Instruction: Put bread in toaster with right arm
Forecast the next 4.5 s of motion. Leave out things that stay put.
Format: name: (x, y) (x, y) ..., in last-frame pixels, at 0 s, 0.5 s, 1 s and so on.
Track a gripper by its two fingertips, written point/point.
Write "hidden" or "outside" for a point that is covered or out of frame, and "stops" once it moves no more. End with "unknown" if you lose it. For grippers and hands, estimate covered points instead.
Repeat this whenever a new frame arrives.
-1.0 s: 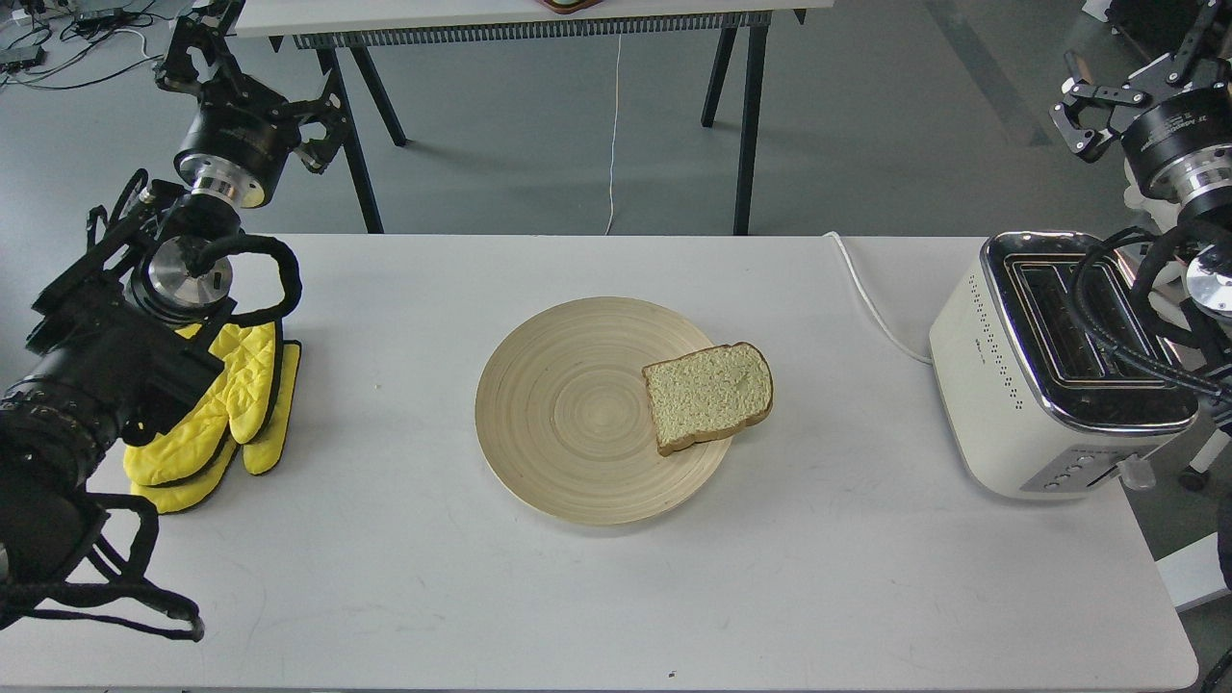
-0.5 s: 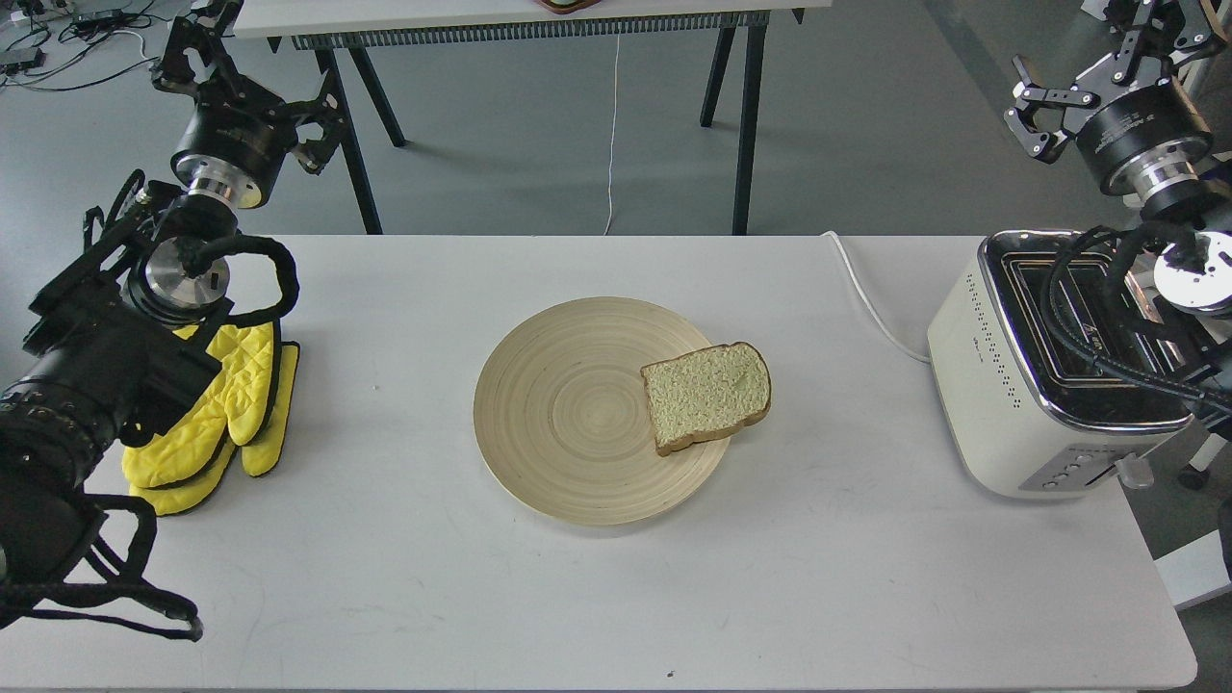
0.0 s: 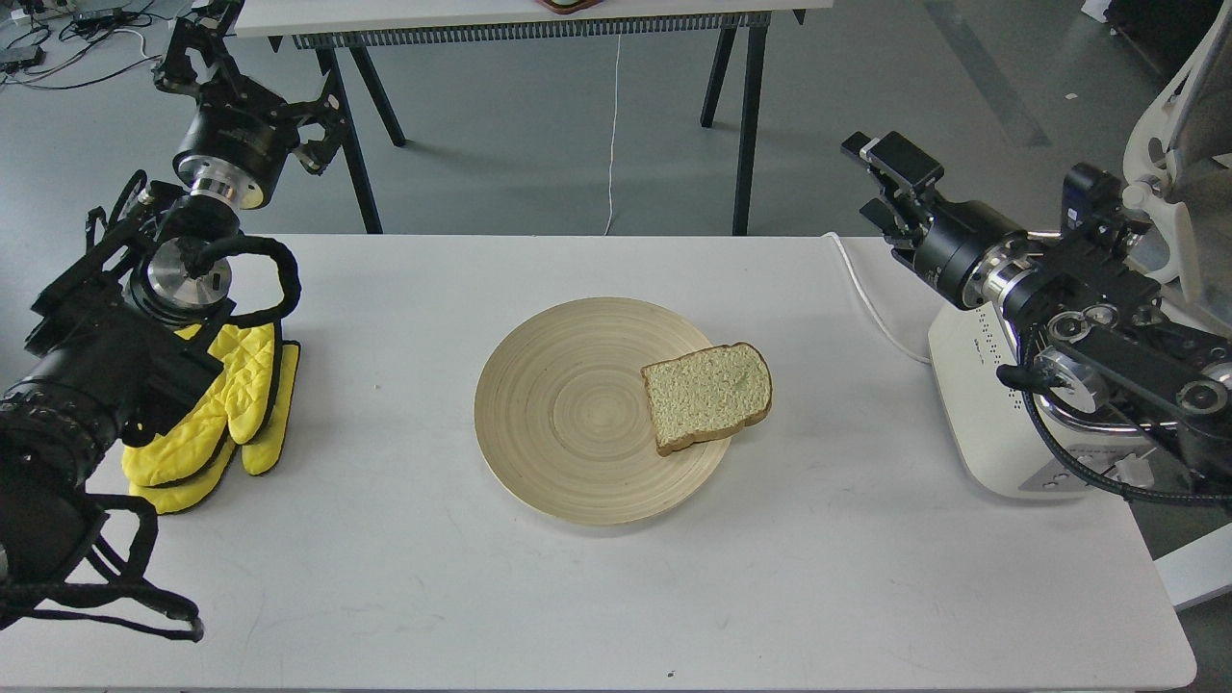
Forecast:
slice of bread: (706, 397) (706, 397) (701, 395) (772, 338) (955, 214) (1080, 248) (1106, 288) (1057, 320) stops
robot's right gripper: (846, 157)/(865, 212) (785, 329)/(818, 354) (750, 369)/(764, 380) (760, 338)/(764, 341) (1029, 175)/(1036, 176) (1194, 205)/(1202, 207) (1184, 257)/(1197, 261) (1071, 228)/(1132, 252) outside/(986, 73) (990, 24)/(919, 100)

